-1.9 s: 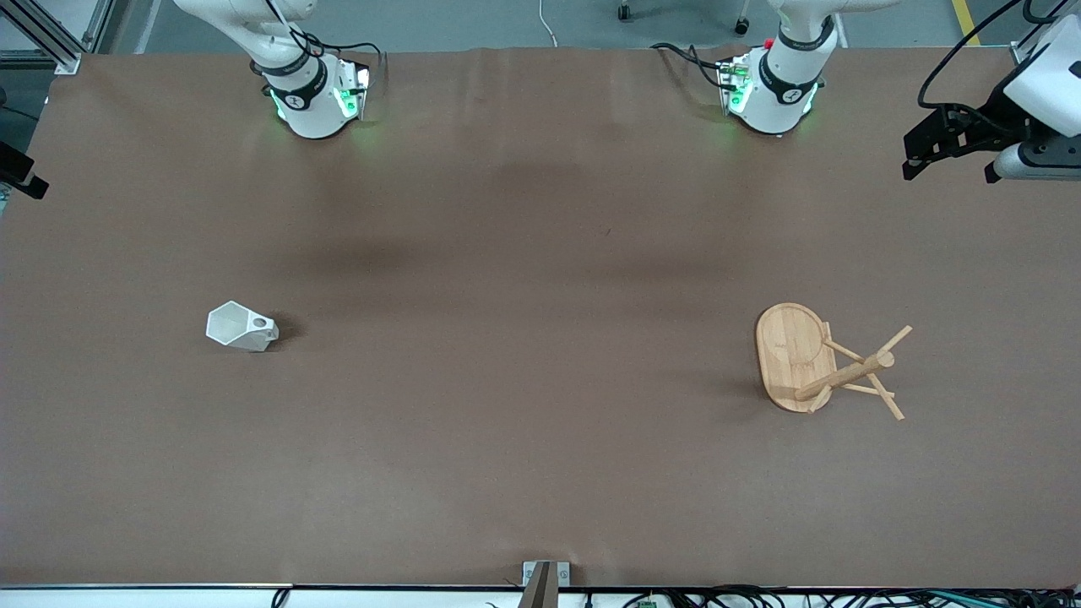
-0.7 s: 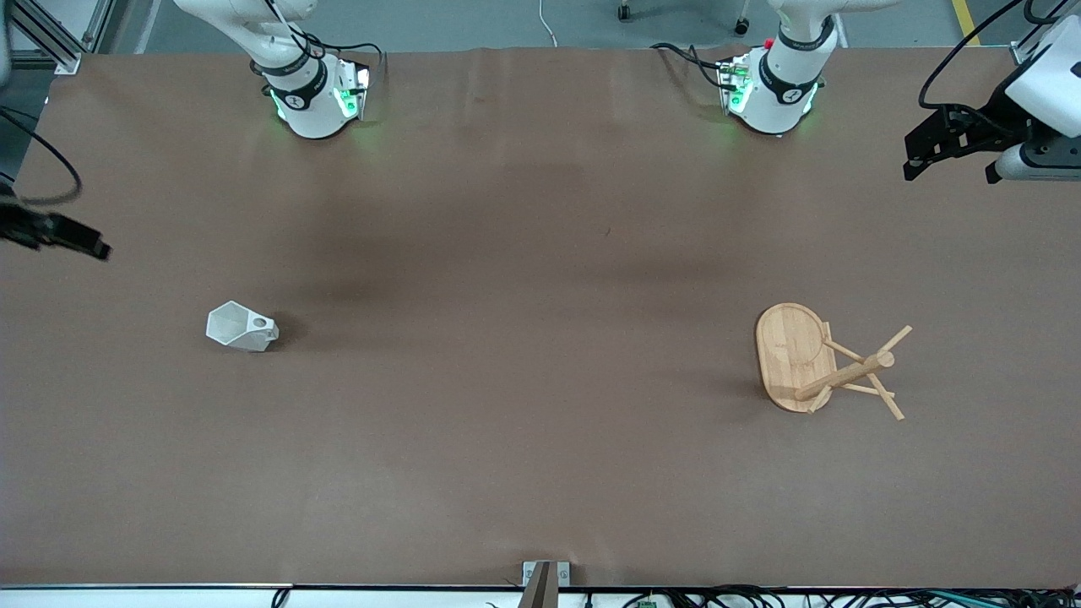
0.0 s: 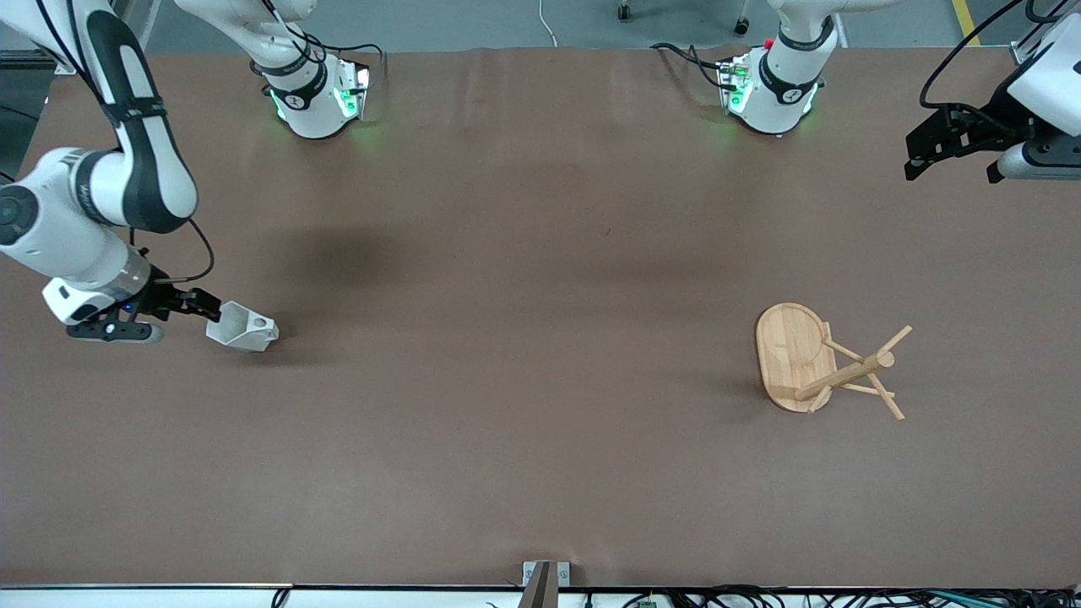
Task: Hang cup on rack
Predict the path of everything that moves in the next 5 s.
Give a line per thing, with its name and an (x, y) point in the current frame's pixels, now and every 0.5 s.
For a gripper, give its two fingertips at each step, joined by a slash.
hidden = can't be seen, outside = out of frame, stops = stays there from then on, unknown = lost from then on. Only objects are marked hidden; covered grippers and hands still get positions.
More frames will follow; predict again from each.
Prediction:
white faceted cup: (241, 326) (241, 326) (241, 326) (240, 328) (230, 315) (312, 277) (400, 237) (450, 212) (465, 200) (479, 187) (481, 186)
robot's left gripper: (910, 175)/(987, 177) (910, 175)/(987, 177) (911, 179)/(987, 181) (912, 184)/(989, 187) (912, 185)/(989, 187) (867, 182)/(939, 192) (666, 160)/(724, 192) (542, 117)/(586, 163) (511, 136)/(540, 188) (494, 151)/(517, 204) (494, 161)/(511, 202)
robot's right gripper: (166, 315)/(214, 317) (191, 325)/(234, 326) (205, 329)/(230, 330) (219, 330)/(221, 330) (209, 320)/(211, 319) (288, 285)/(290, 284) (403, 248)/(404, 247) (467, 209)/(467, 208) (480, 198)/(480, 197) (490, 191)/(490, 189) (489, 192)/(489, 191)

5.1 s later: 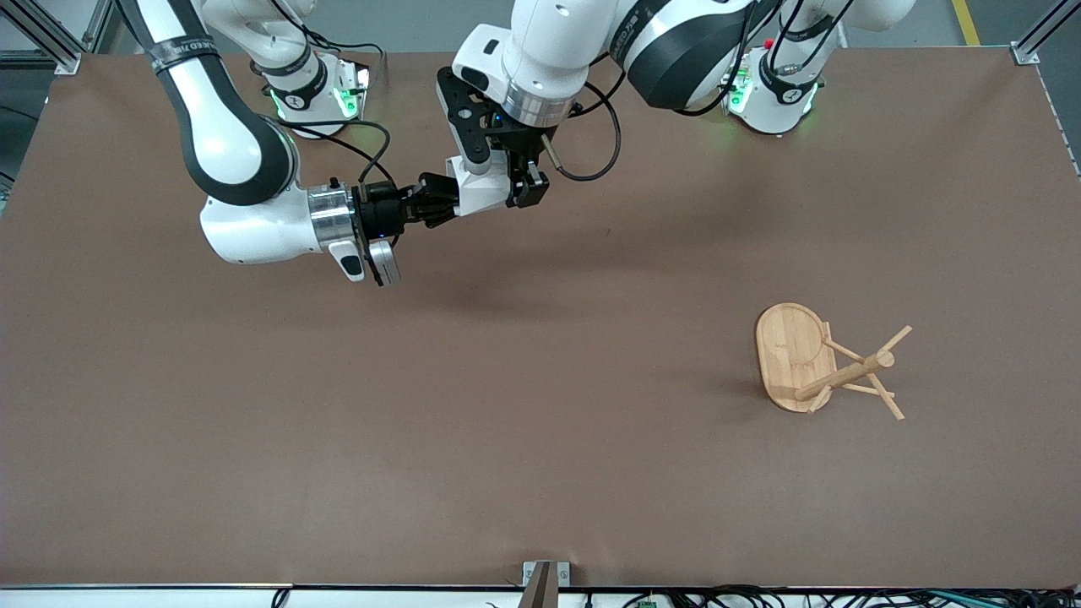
white faceted cup: (481, 186) (481, 186) (505, 208) (560, 248) (639, 288) (700, 300) (745, 317) (761, 327) (775, 334) (789, 341) (801, 348)
robot's left gripper: (494, 161)/(511, 202) (494, 162)/(511, 203) (508, 174)/(526, 214) (564, 212)/(601, 246) (631, 262)/(677, 281) (685, 266)/(729, 280) (735, 288)/(776, 302) (749, 297)/(788, 313) (771, 304)/(810, 320) (785, 313)/(824, 328) (786, 321)/(825, 335)
robot's right gripper: (489, 192)/(489, 191) (488, 197)/(489, 188) (385, 250)/(400, 229) (230, 285)/(268, 273) (86, 281)/(146, 276) (12, 207)/(77, 213) outside/(55, 195) outside/(40, 196) stops

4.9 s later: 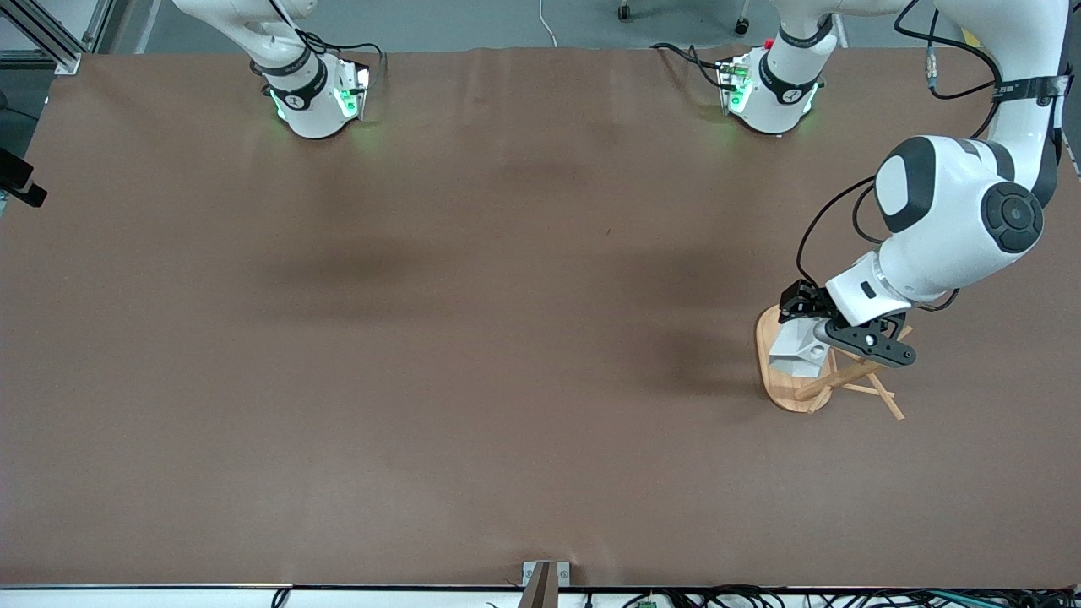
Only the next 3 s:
white faceted cup: (799, 346) (808, 353) (818, 360) (827, 366) stops
robot's left gripper: (784, 319)/(823, 334) (792, 323)/(831, 337) (796, 326)/(839, 339) (815, 323)/(867, 333) (853, 282)/(912, 287) (921, 235)/(993, 239) (892, 191)/(966, 196)

